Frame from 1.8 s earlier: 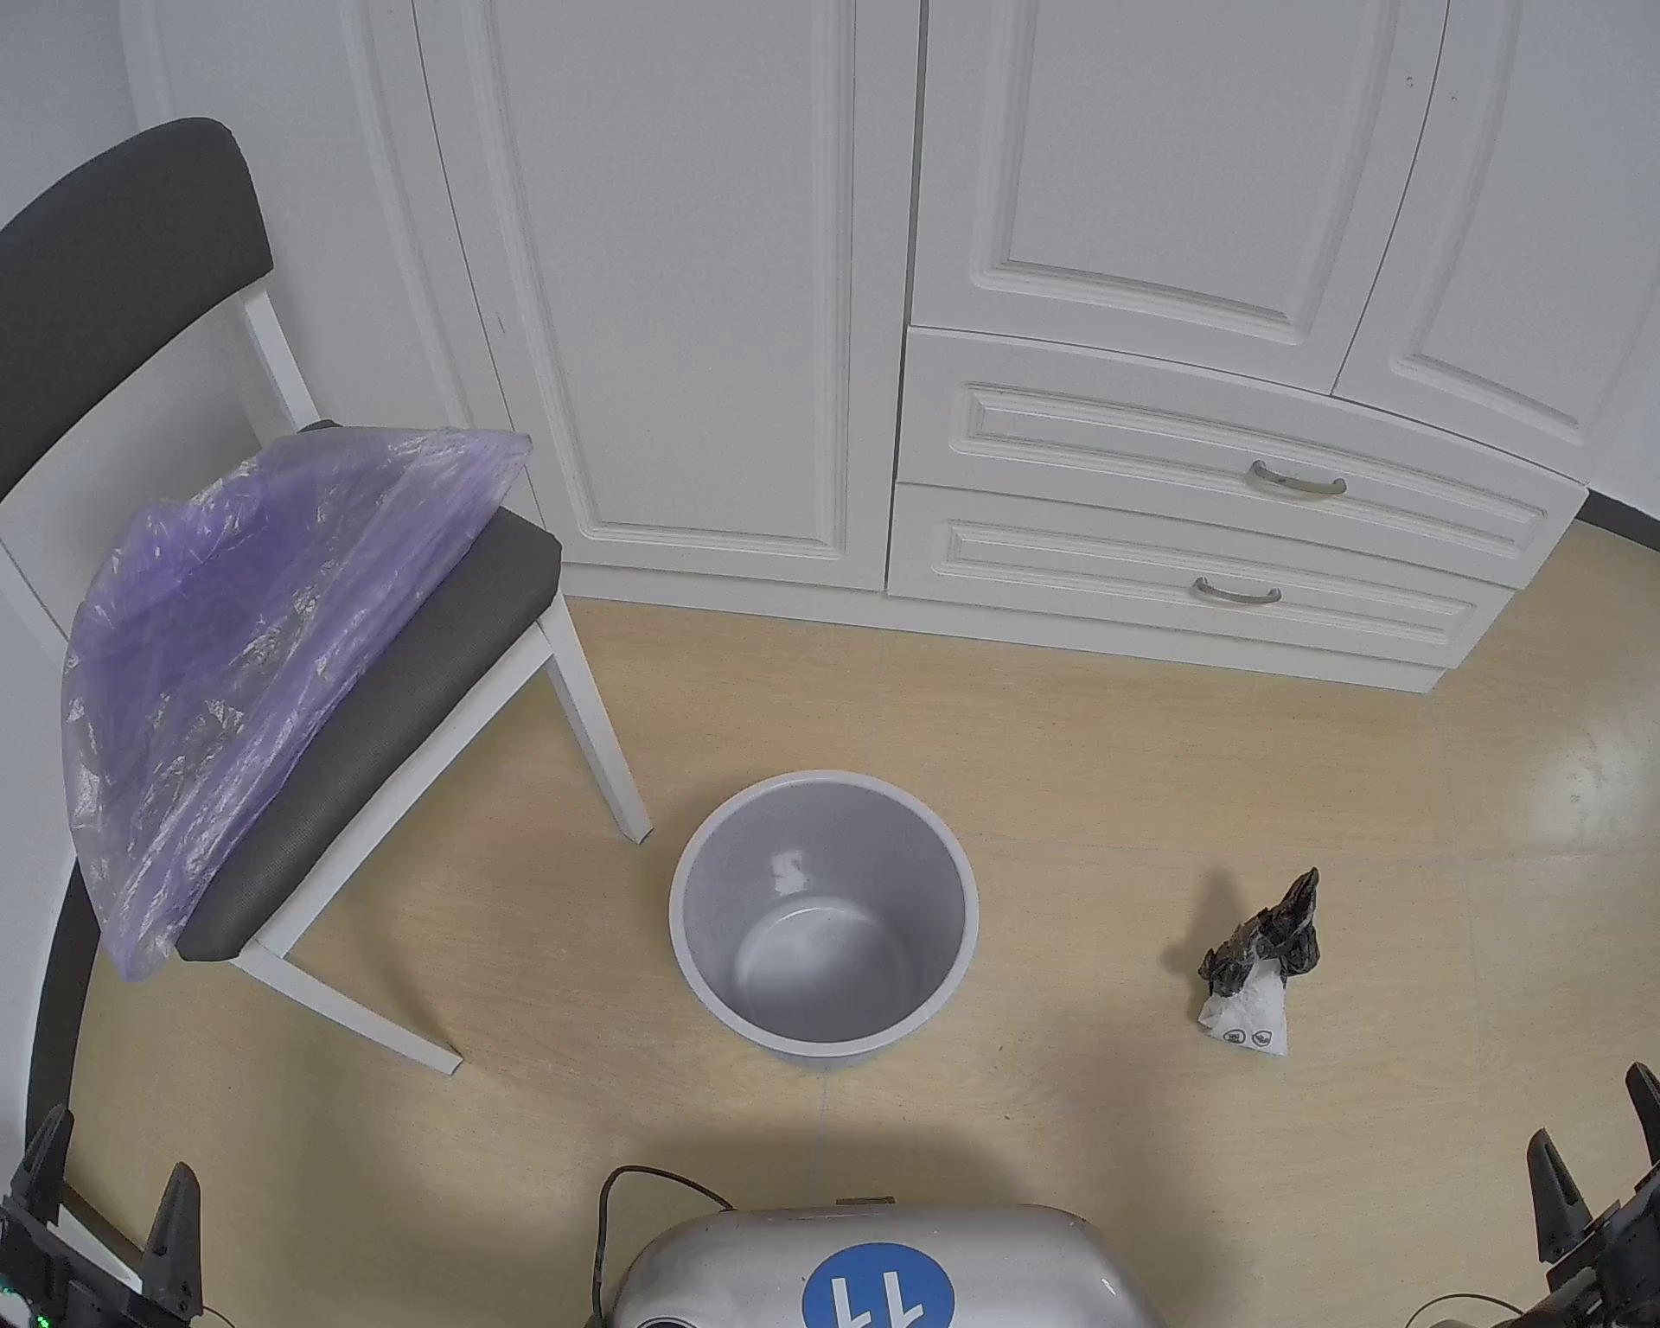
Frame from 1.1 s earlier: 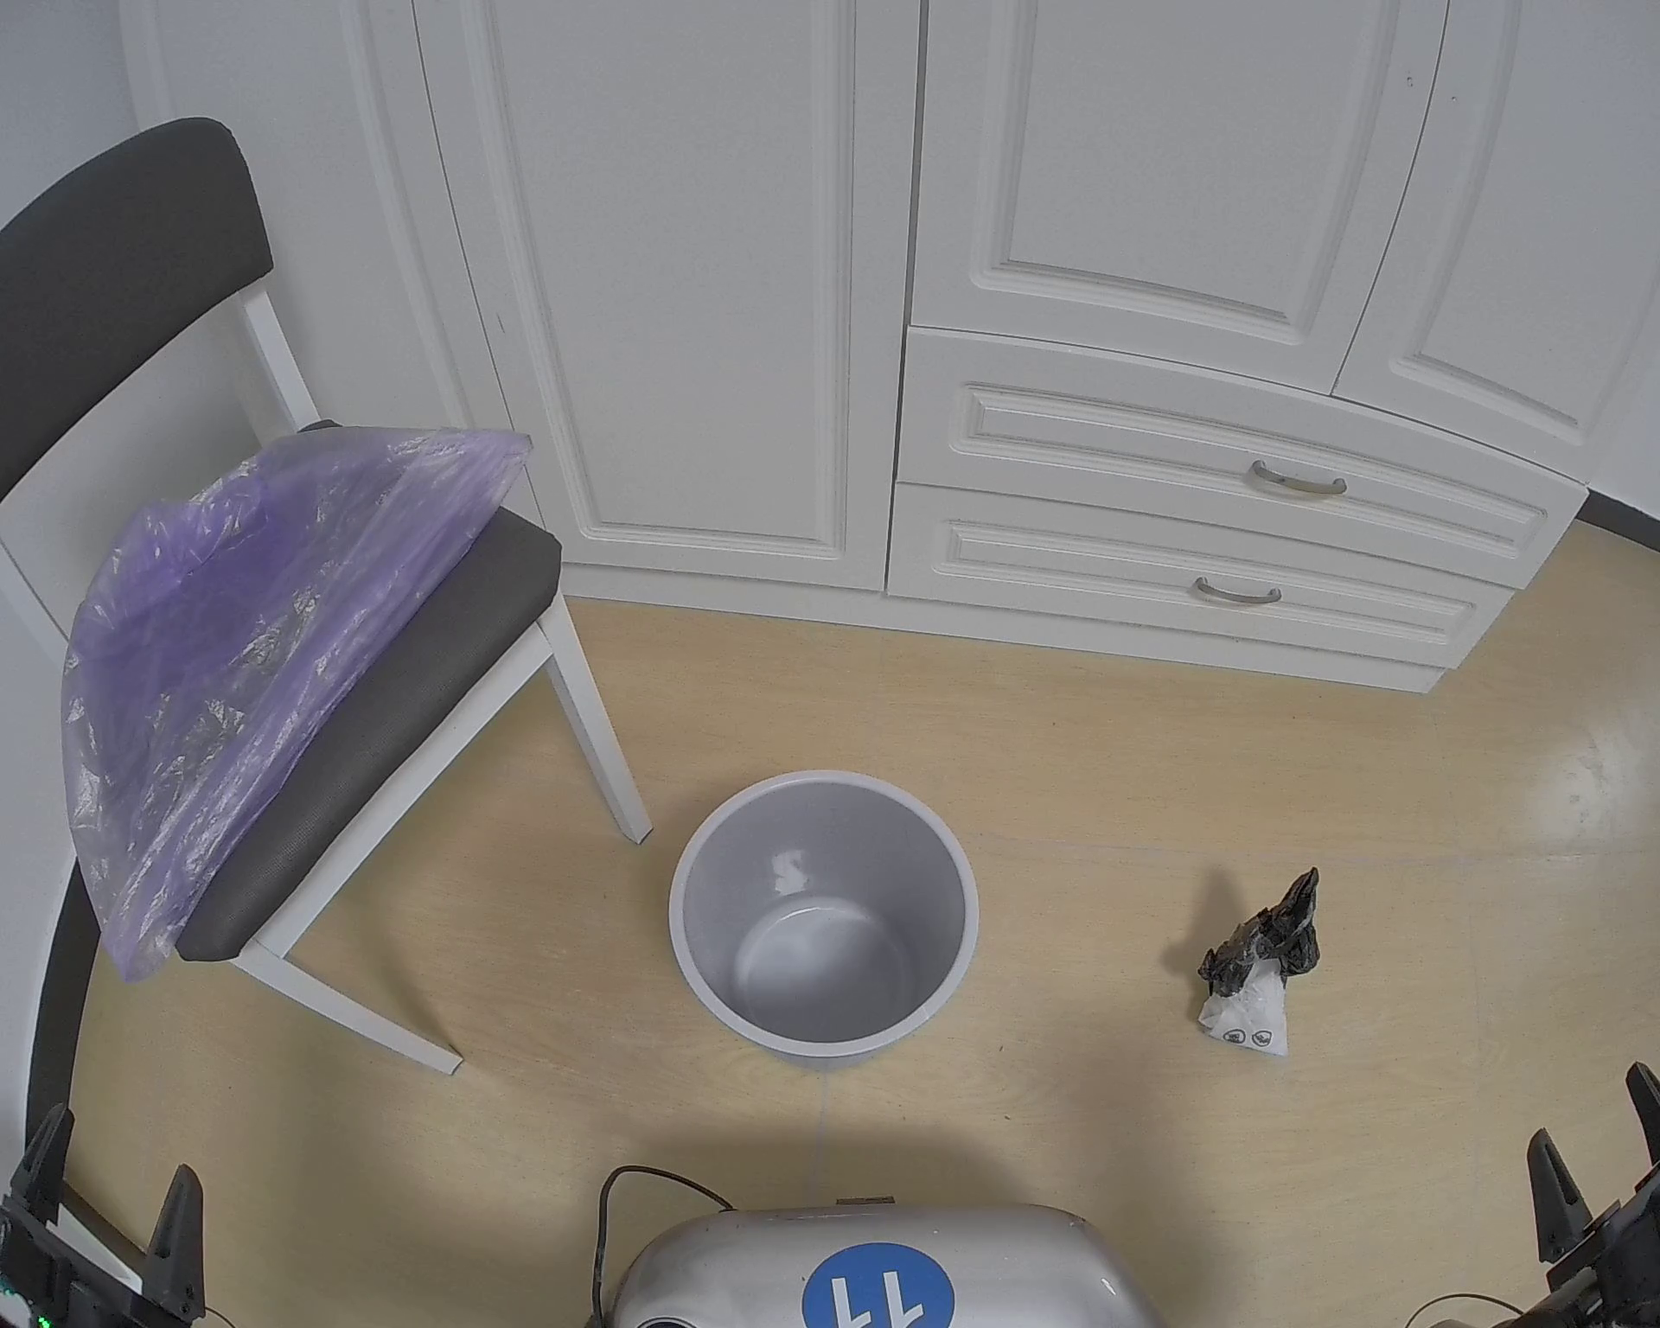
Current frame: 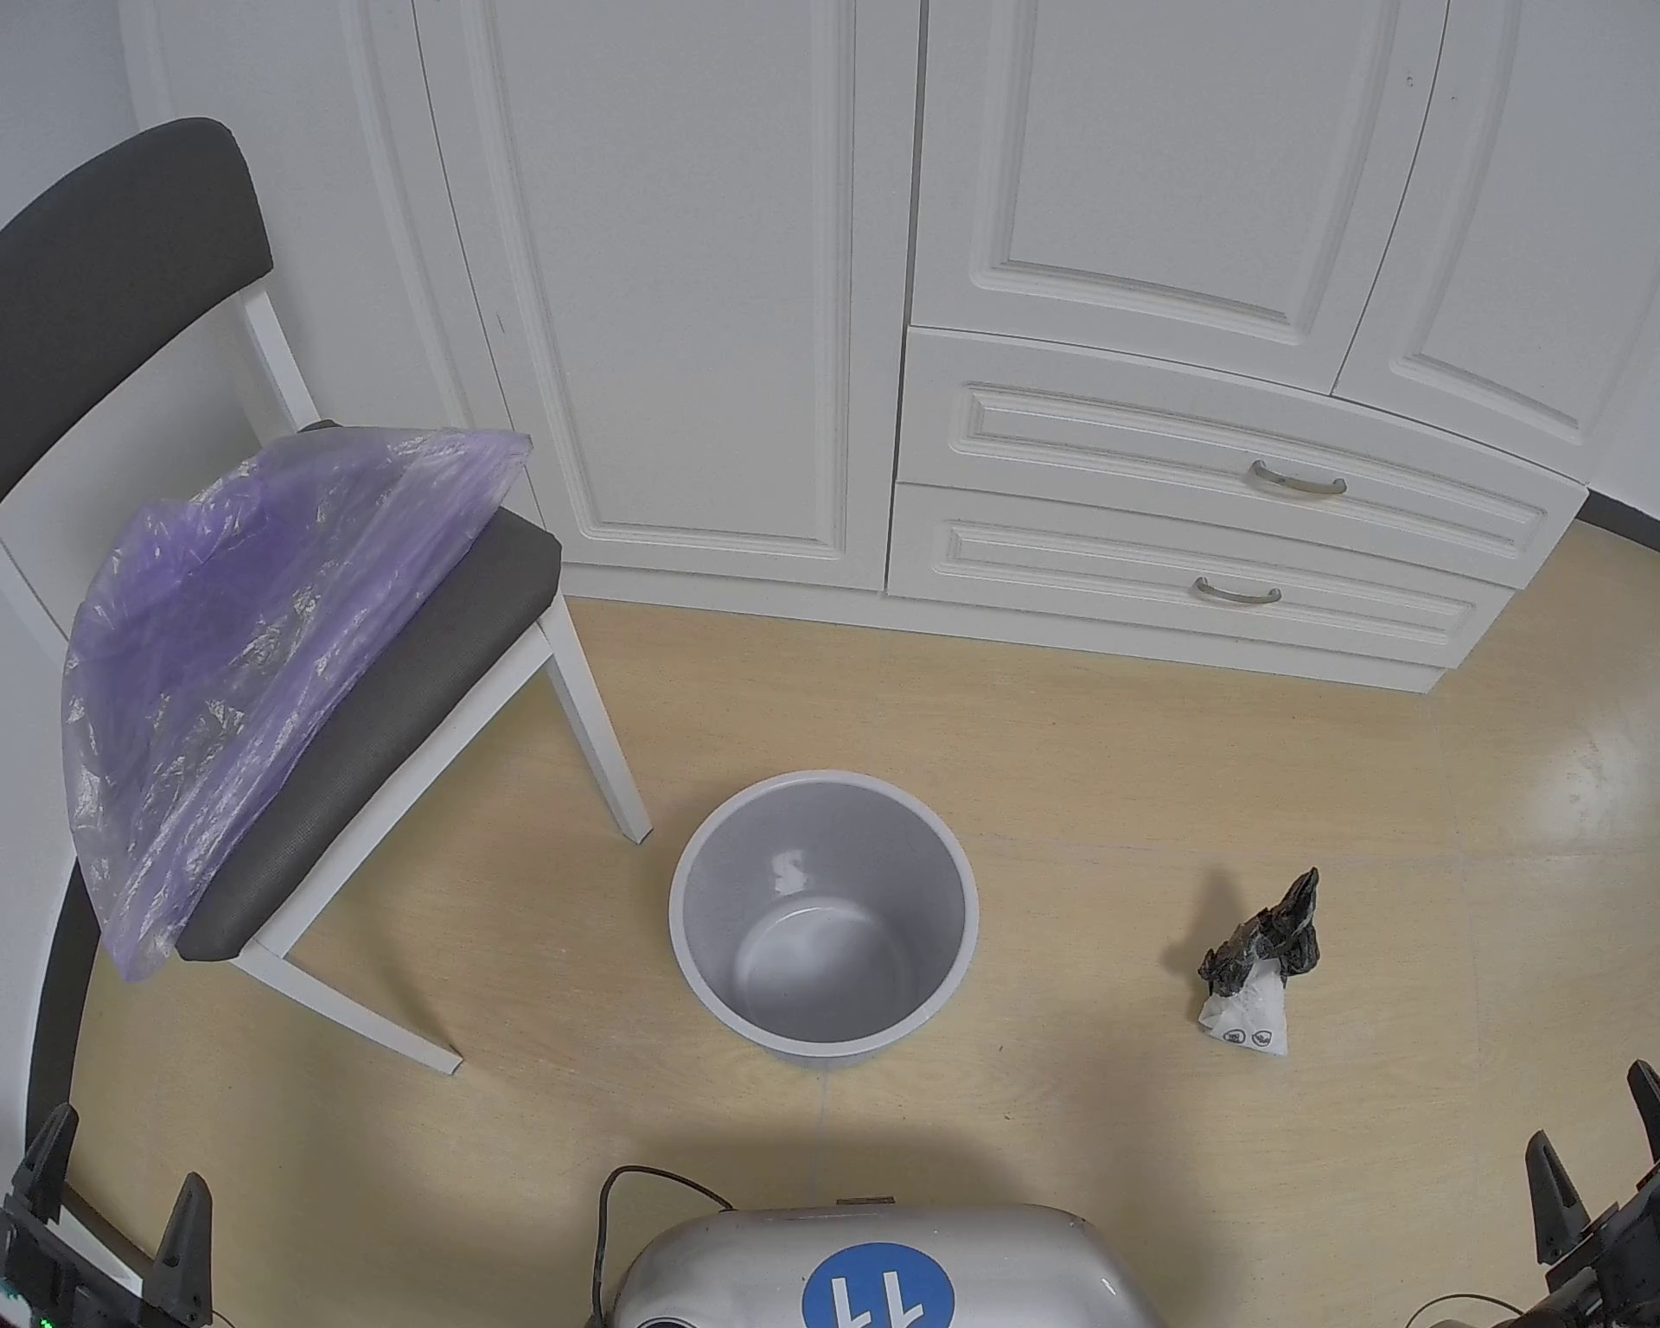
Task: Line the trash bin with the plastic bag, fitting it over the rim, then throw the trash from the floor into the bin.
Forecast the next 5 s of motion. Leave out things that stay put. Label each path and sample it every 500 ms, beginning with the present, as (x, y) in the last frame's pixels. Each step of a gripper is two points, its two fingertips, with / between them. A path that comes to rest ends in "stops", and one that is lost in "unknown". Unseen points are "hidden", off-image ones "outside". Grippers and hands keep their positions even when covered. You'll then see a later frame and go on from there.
robot's left gripper: (73, 1111)/(195, 1176) (71, 1113)/(188, 1170) (69, 1112)/(186, 1169) (73, 1111)/(195, 1176) (69, 1110)/(189, 1171) (2, 1041)/(119, 1130) outside/(106, 1072) (4, 964)/(137, 1042) outside/(121, 1035) (20, 946)/(140, 1013) (44, 924)/(160, 972)
robot's right gripper: (1539, 1137)/(1632, 1070) (1541, 1135)/(1631, 1071) (1541, 1135)/(1632, 1071) (1539, 1137)/(1633, 1069) (1541, 1135)/(1635, 1068) (1548, 1127)/(1639, 1062) (1655, 970)/outside (1645, 629)/outside (1559, 543)/(1642, 579) (1520, 553)/(1608, 586) (1505, 563)/(1594, 592)

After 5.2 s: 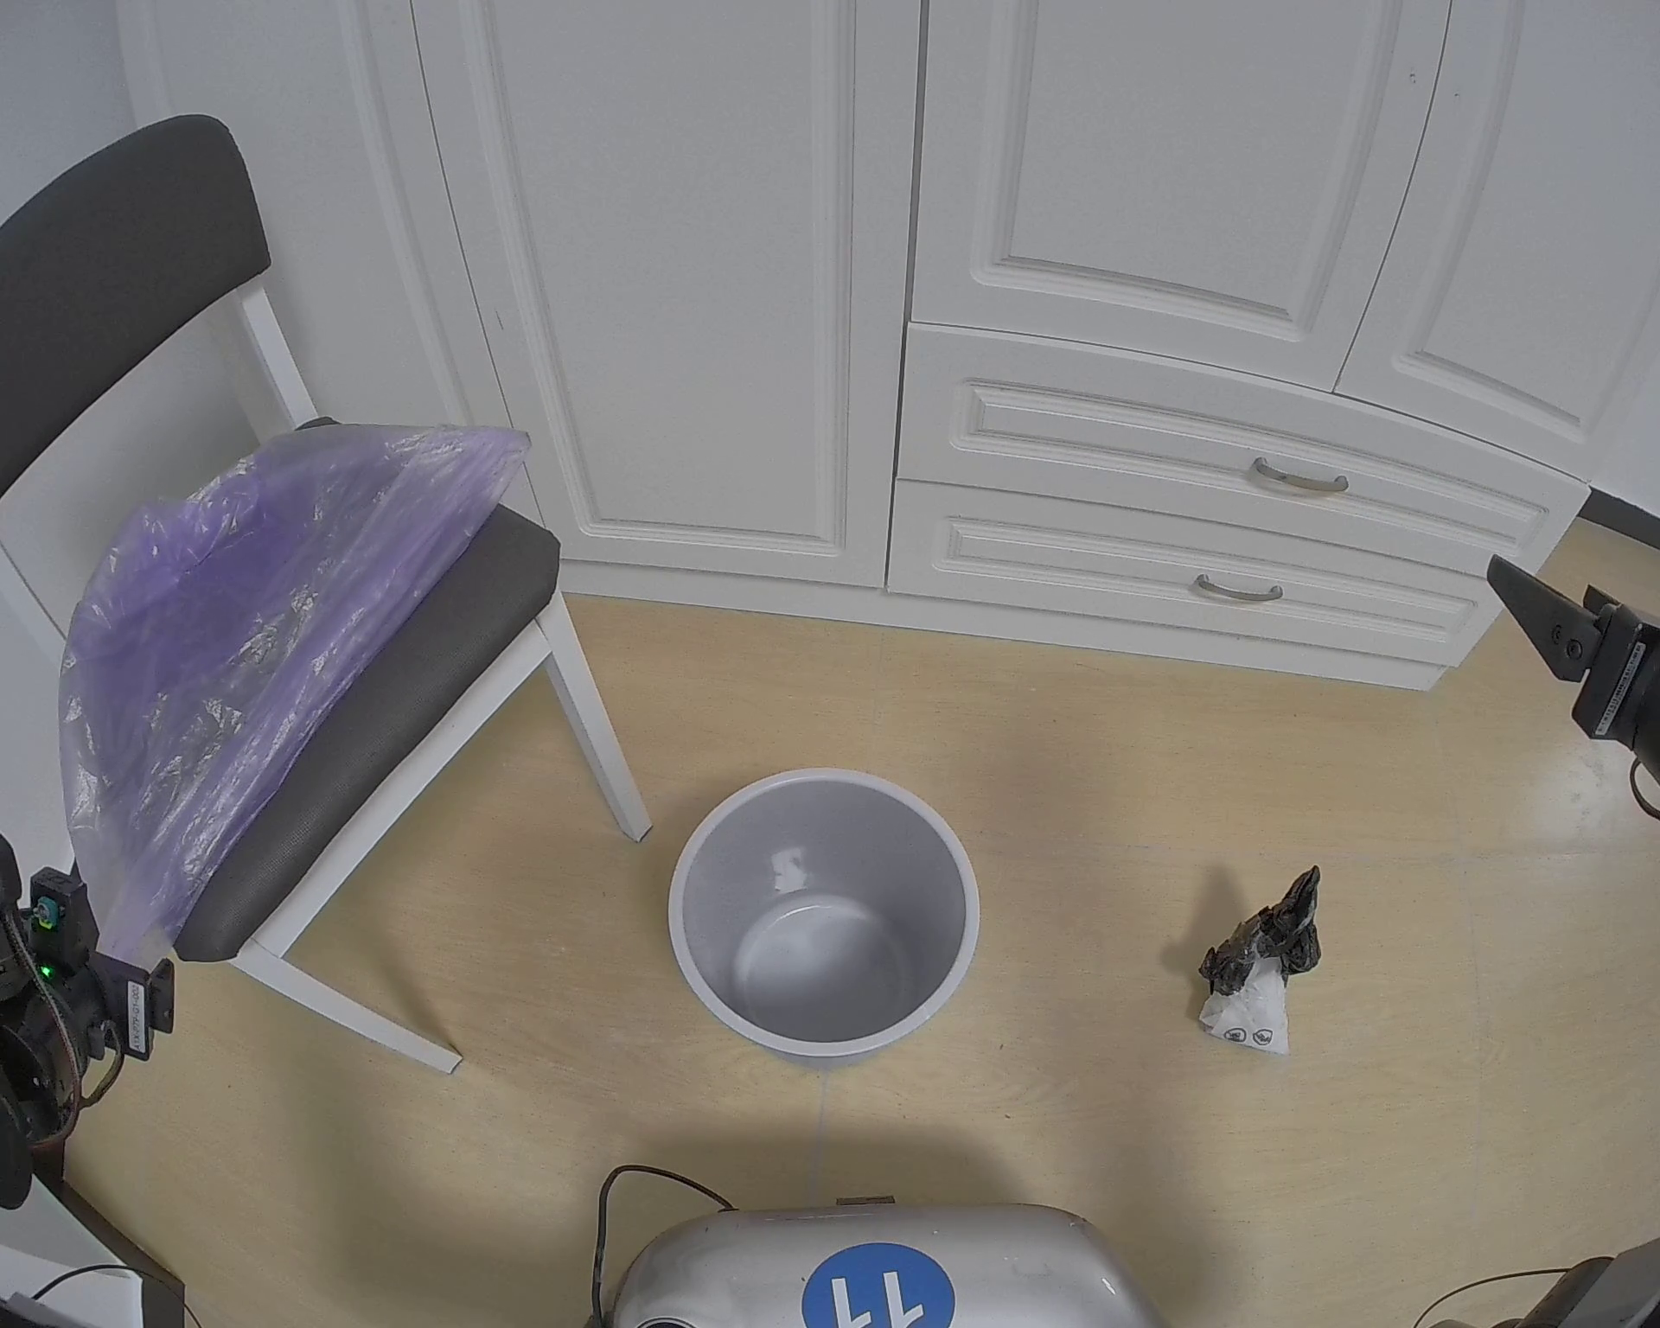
purple plastic bag: (254, 635) (254, 635) (254, 635) (252, 635) (248, 635) (246, 631) (244, 626) (245, 630) (235, 639) (278, 632) (335, 620)
robot's left gripper: (46, 921)/(162, 965) (43, 916)/(157, 954) (37, 909)/(151, 945) (19, 890)/(127, 914) outside/(99, 888) outside/(39, 819) outside/(22, 789) outside/(24, 809) outside/(6, 815) (10, 722)/(17, 723) (151, 573)/(159, 575)
robot's right gripper: (1498, 568)/(1588, 596) (1496, 570)/(1586, 597) (1490, 583)/(1579, 603) (1493, 581)/(1579, 599) (1497, 575)/(1582, 595) (1499, 566)/(1584, 589) (1502, 537)/(1583, 569) (1494, 543)/(1577, 573) (1489, 549)/(1573, 578) (1412, 553)/(1503, 564) (1243, 668)/(1371, 626)

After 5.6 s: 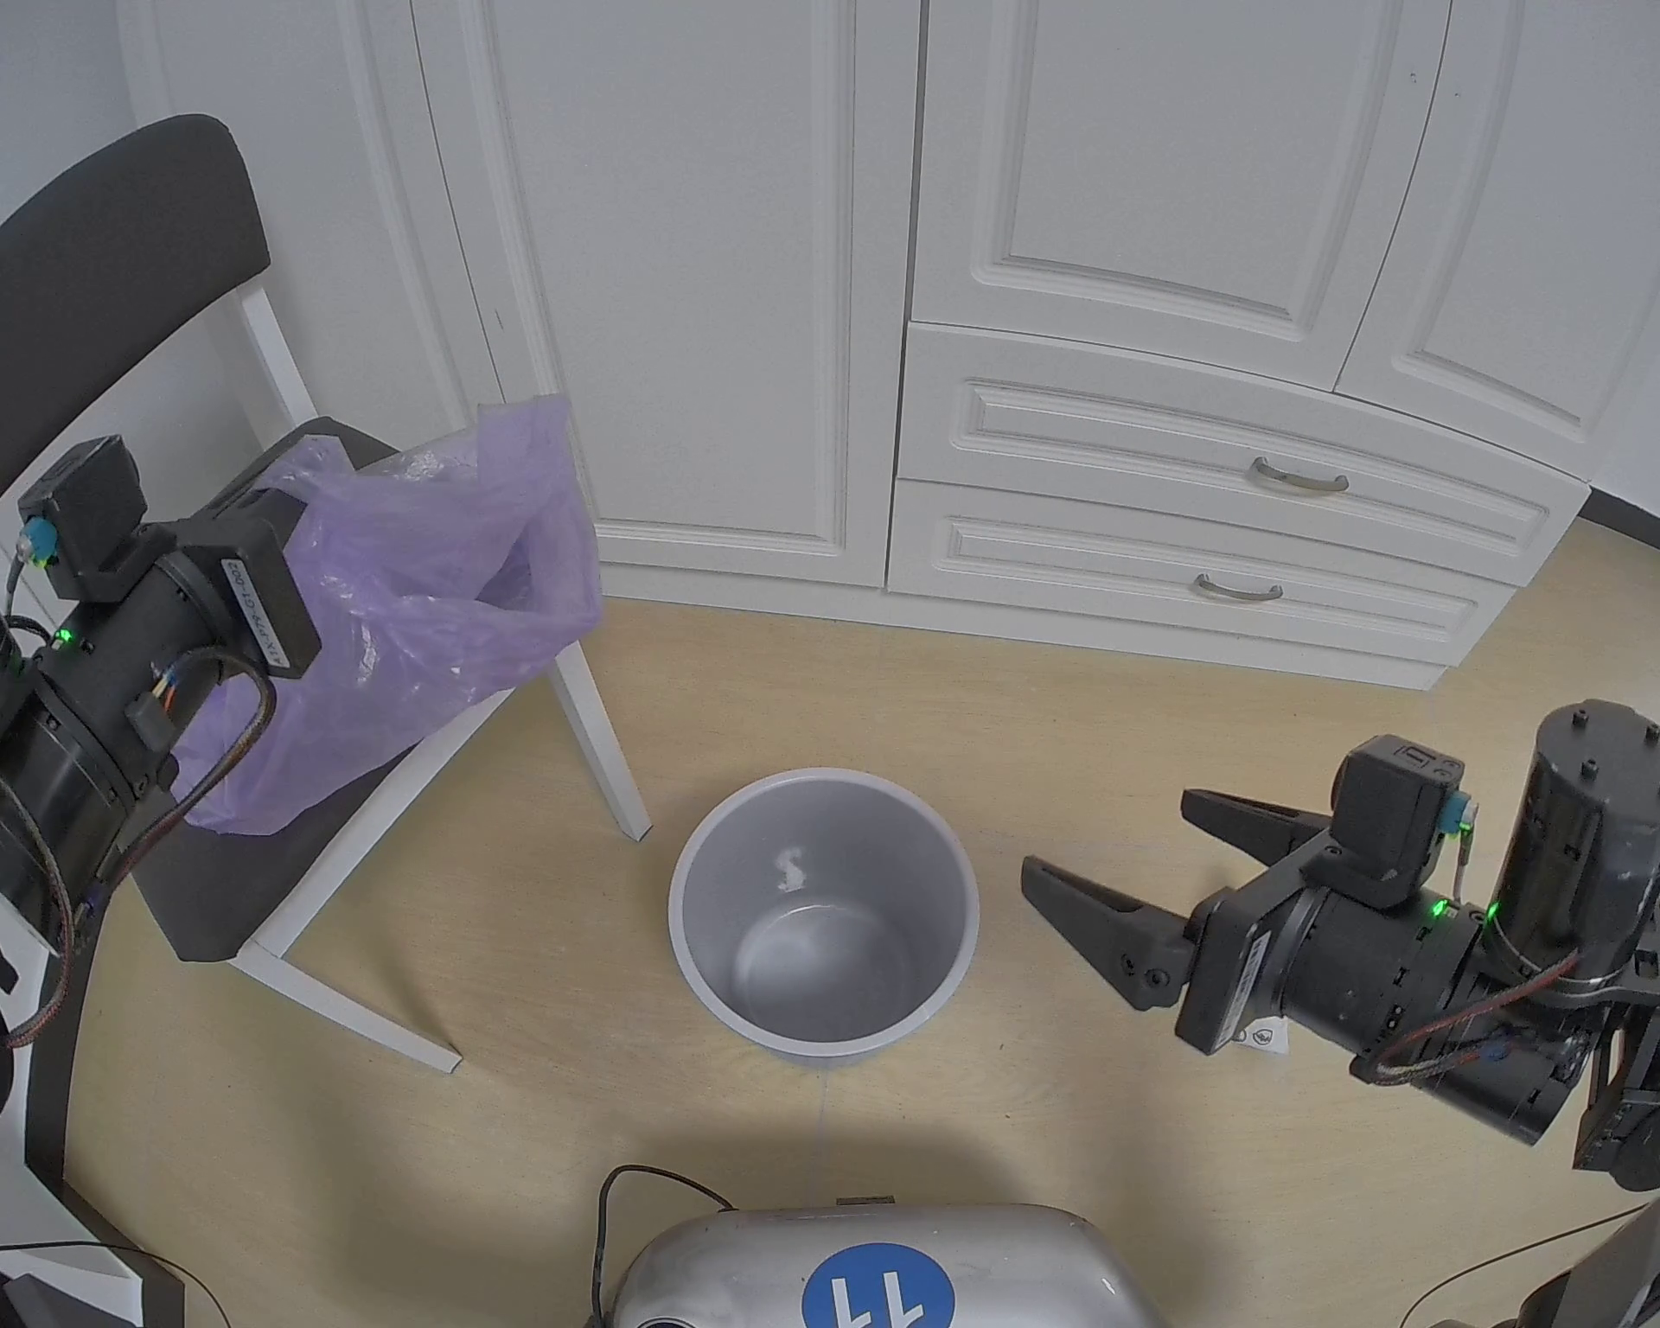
purple plastic bag: (402, 607) (426, 620) (469, 684) (517, 761) (565, 838) (581, 903) (576, 897) (515, 856) (468, 803) (460, 769) (450, 782)
robot's left gripper: (306, 460)/(315, 459) (347, 496)/(357, 497) (361, 520)/(372, 523) (365, 622)/(376, 631) (360, 639)/(371, 649) (360, 623)/(371, 634) (359, 581)/(371, 588) (307, 471)/(319, 473) (268, 414)/(280, 414) (247, 384)/(258, 383) (249, 392)/(260, 391)
robot's right gripper: (1033, 872)/(1185, 805) (932, 897)/(1090, 836) (880, 876)/(1033, 843) (854, 883)/(1007, 855) (823, 936)/(970, 906) (826, 957)/(962, 934) (875, 942)/(1011, 925) (857, 931)/(996, 951) (812, 902)/(947, 945) (791, 941)/(927, 980) (772, 944)/(900, 988)

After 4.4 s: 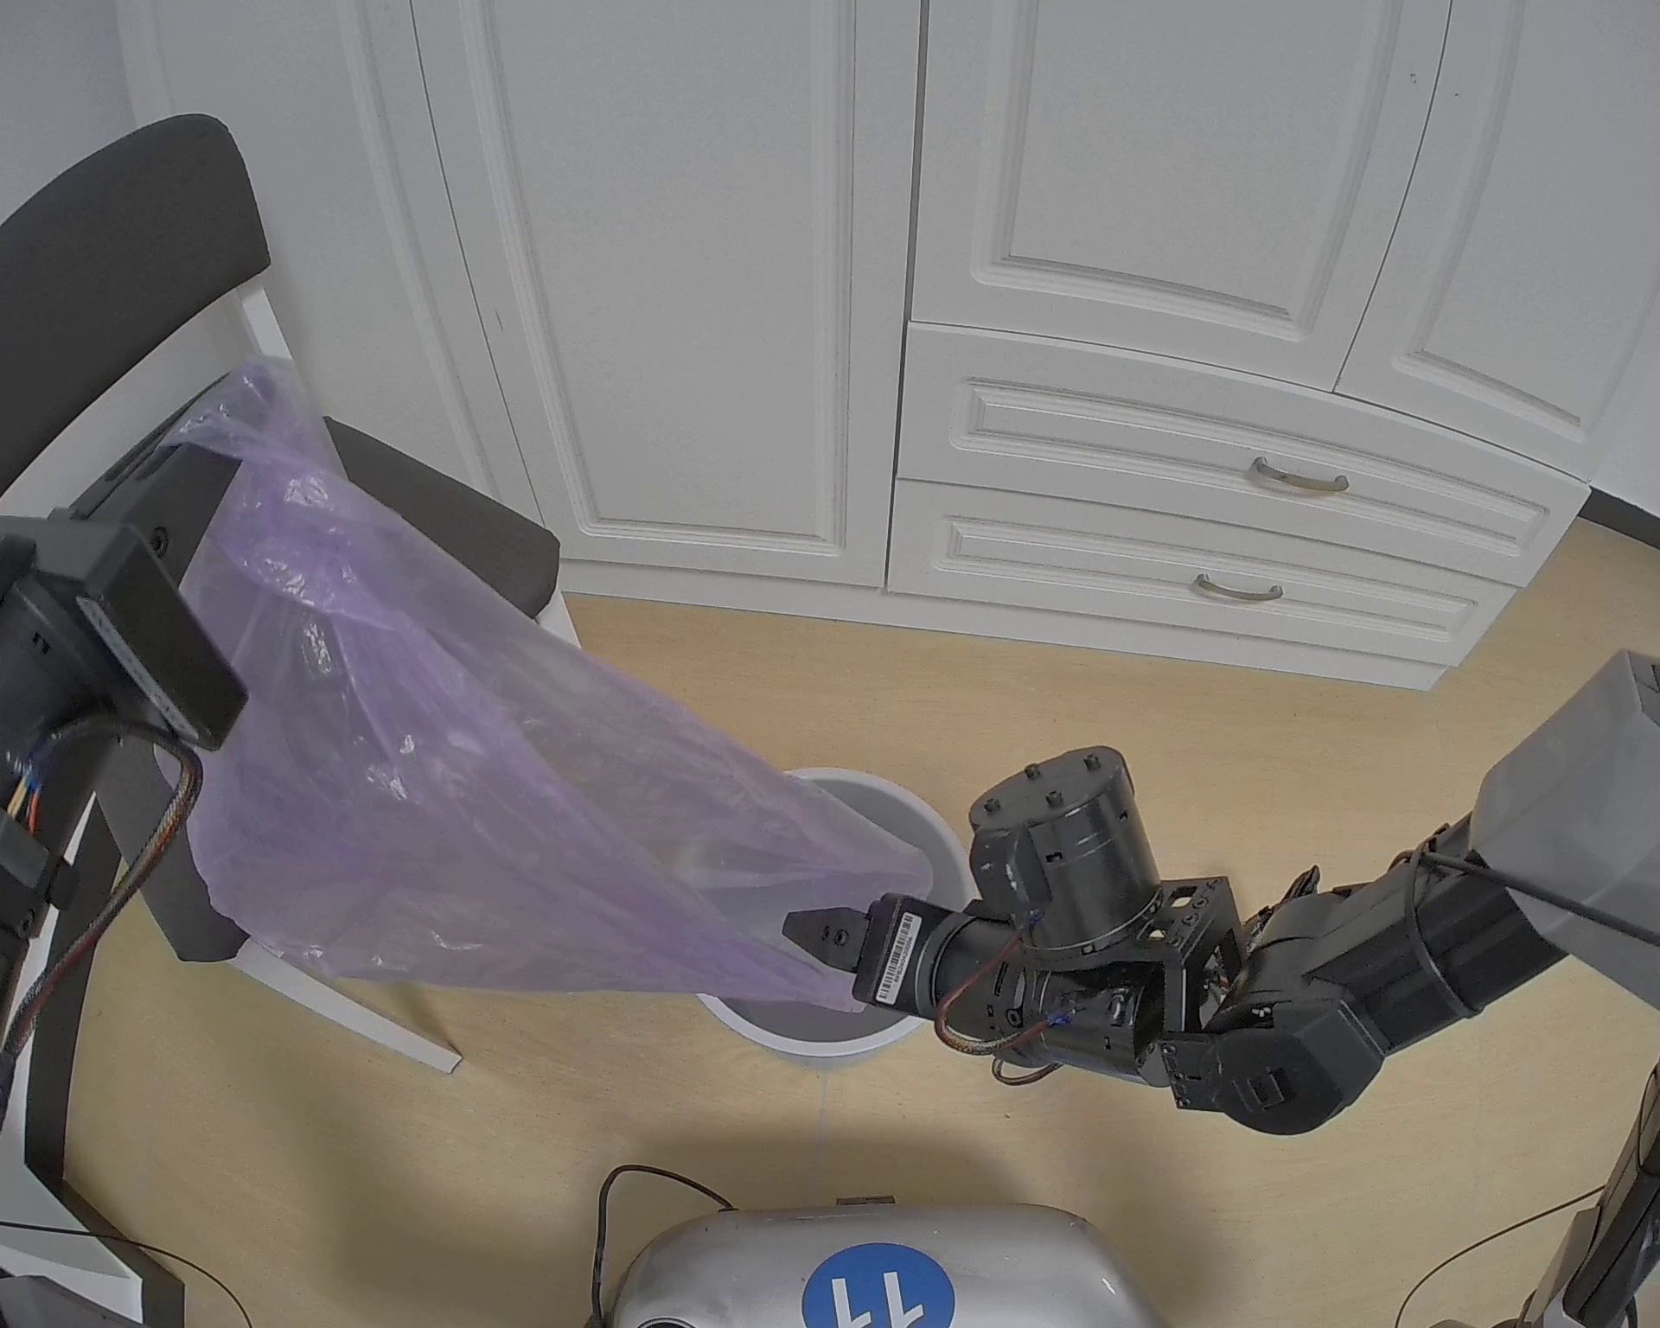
purple plastic bag: (462, 768) (451, 776) (451, 801) (450, 827) (421, 874) (402, 902) (404, 900) (435, 890) (605, 872) (819, 908) (866, 868)
robot's left gripper: (247, 385)/(259, 384) (249, 390)/(260, 389) (245, 389)/(256, 388) (240, 387)/(251, 385) (239, 385)/(250, 383) (253, 397)/(264, 396) (254, 398)/(266, 397) (255, 402)/(267, 401) (349, 484)/(361, 485) (498, 702)/(507, 709) (450, 706)/(459, 709)
robot's right gripper: (795, 928)/(931, 969) (770, 937)/(897, 982) (781, 953)/(907, 996) (779, 982)/(878, 1004) (791, 1105)/(896, 1106) (750, 1143)/(860, 1135) (727, 1139)/(838, 1131) (800, 1092)/(806, 1091) (983, 886)/(989, 885) (1202, 821)/(1208, 818) (1300, 804)/(1307, 800)

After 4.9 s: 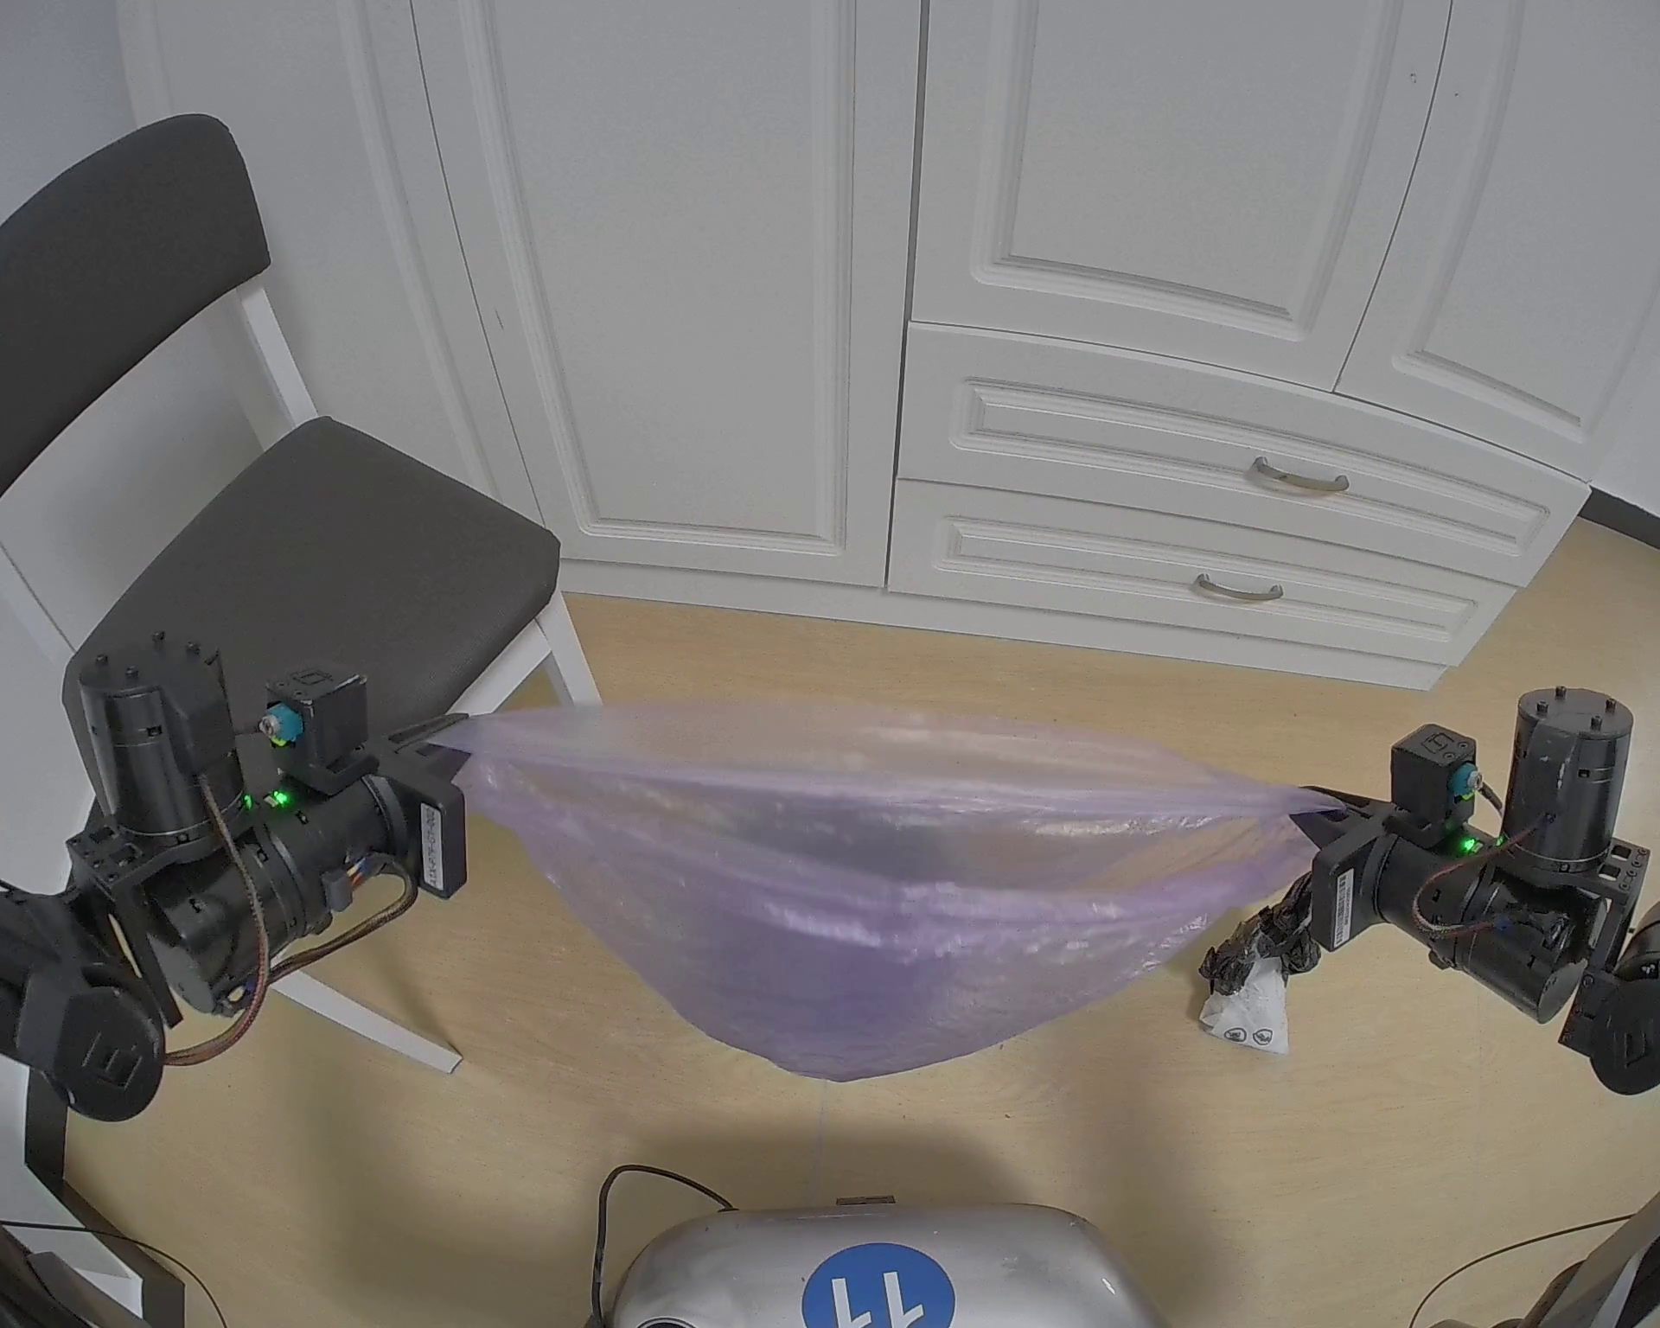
purple plastic bag: (869, 866) (856, 877) (834, 906) (830, 882) (833, 837) (834, 823) (843, 820) (840, 823) (799, 875) (804, 898) (827, 888)
robot's left gripper: (462, 723)/(470, 726) (455, 709)/(463, 712) (428, 783)/(436, 787) (421, 714)/(429, 717) (367, 685)/(375, 687) (393, 665)/(402, 668) (565, 563)/(577, 567) (755, 594)/(769, 599) (880, 661)/(892, 664) (894, 655)/(905, 656) (890, 670)/(900, 672)
robot's right gripper: (1296, 802)/(1302, 798) (1296, 830)/(1302, 826) (1262, 830)/(1269, 825) (1273, 805)/(1279, 800) (1324, 787)/(1330, 783) (1340, 775)/(1347, 770) (1262, 705)/(1269, 700) (1102, 712)/(1110, 708) (969, 842)/(977, 837) (927, 848)/(935, 843) (917, 822)/(925, 818)

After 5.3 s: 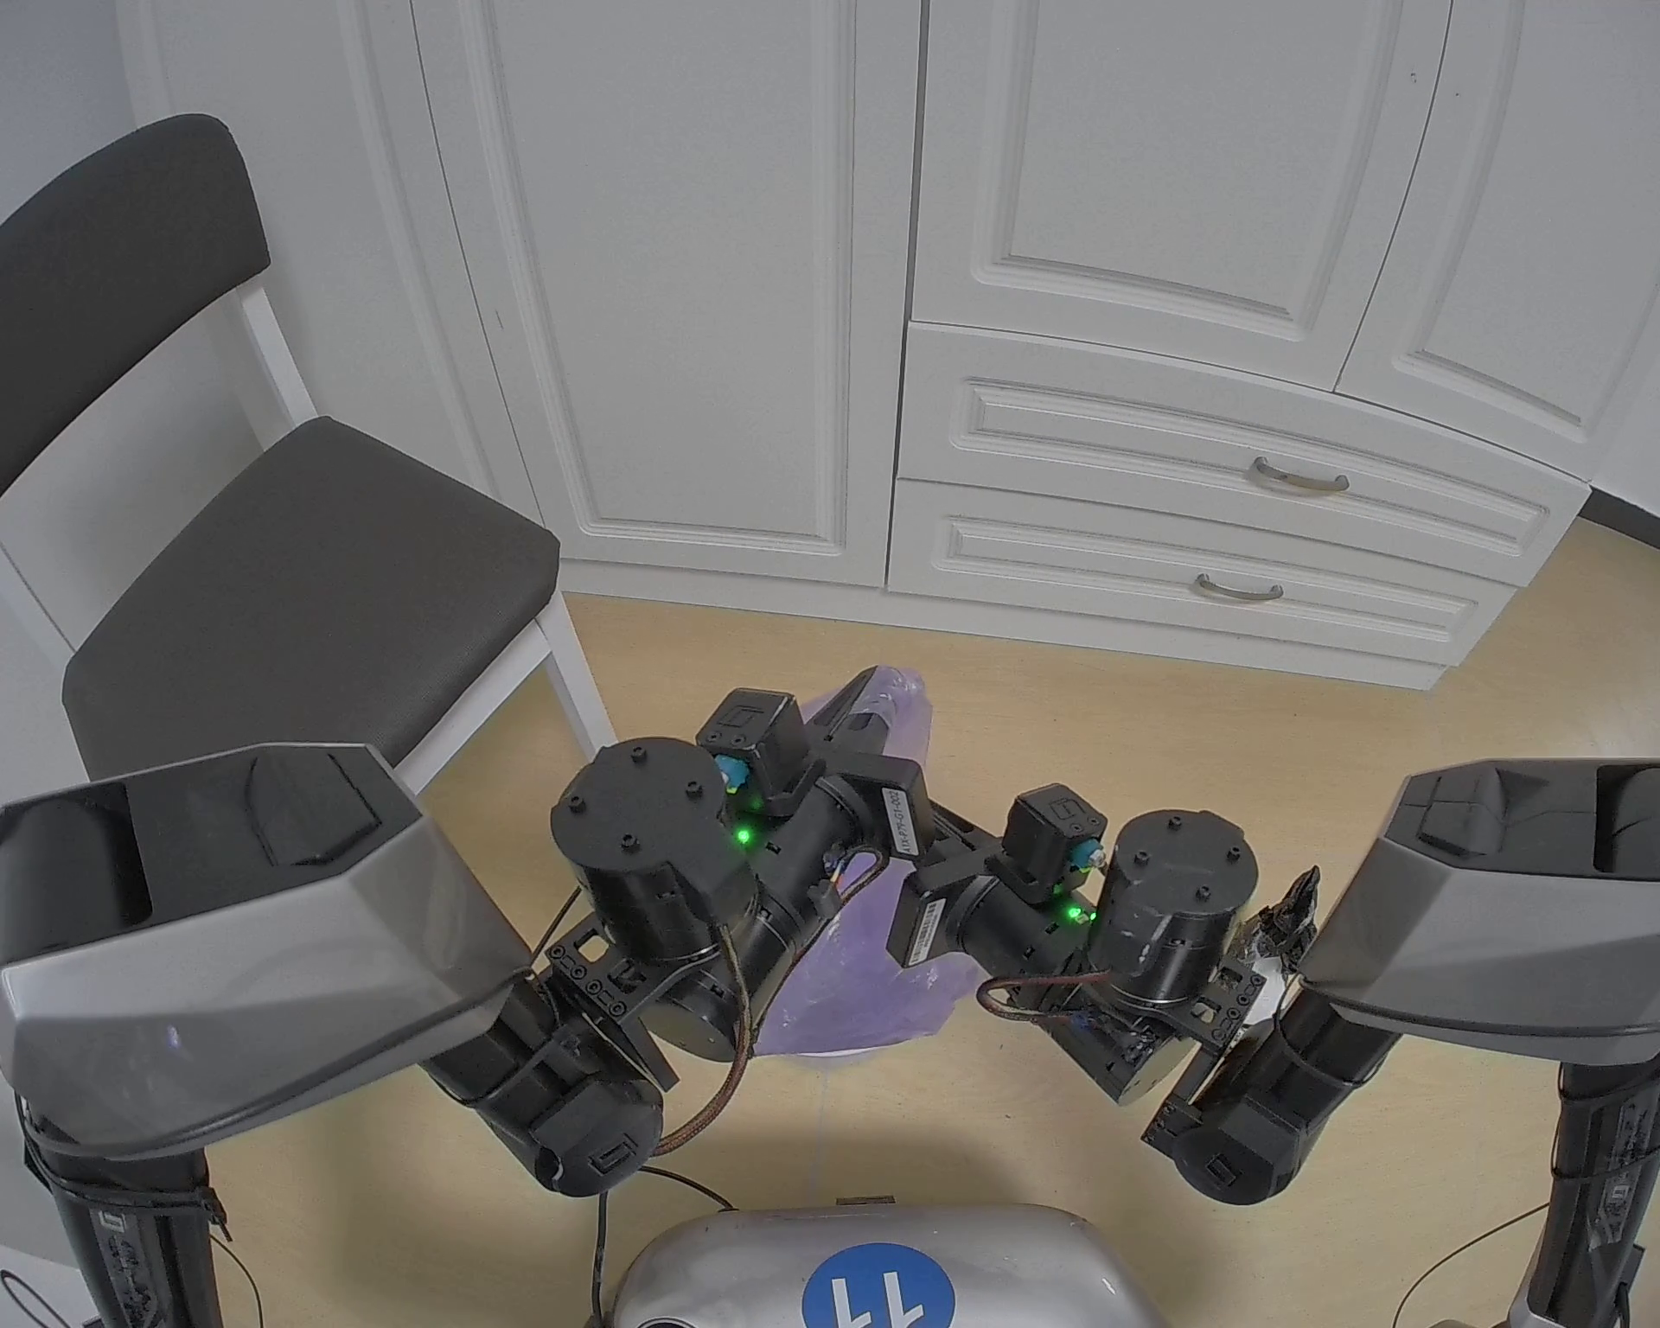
purple plastic bag: (840, 882) (820, 835) (799, 812) (806, 862) (851, 921) (905, 890) (881, 905) (857, 920) (845, 923) (849, 908) (854, 893)
robot's left gripper: (874, 677)/(883, 678) (848, 616)/(859, 616) (847, 611)/(859, 612) (983, 759)/(995, 762) (931, 714)/(941, 715) (927, 629)/(935, 629) (899, 668)/(906, 667) (875, 707)/(882, 707) (857, 706)/(863, 706) (867, 665)/(874, 664) (873, 687)/(880, 686)
robot's right gripper: (893, 801)/(901, 799) (891, 788)/(898, 786) (900, 805)/(907, 803) (965, 921)/(972, 918) (1019, 915)/(1024, 912) (1095, 841)/(1100, 838) (1079, 841)/(1085, 838) (1005, 882)/(1010, 880) (932, 850)/(938, 849) (951, 791)/(957, 791) (989, 755)/(994, 755)

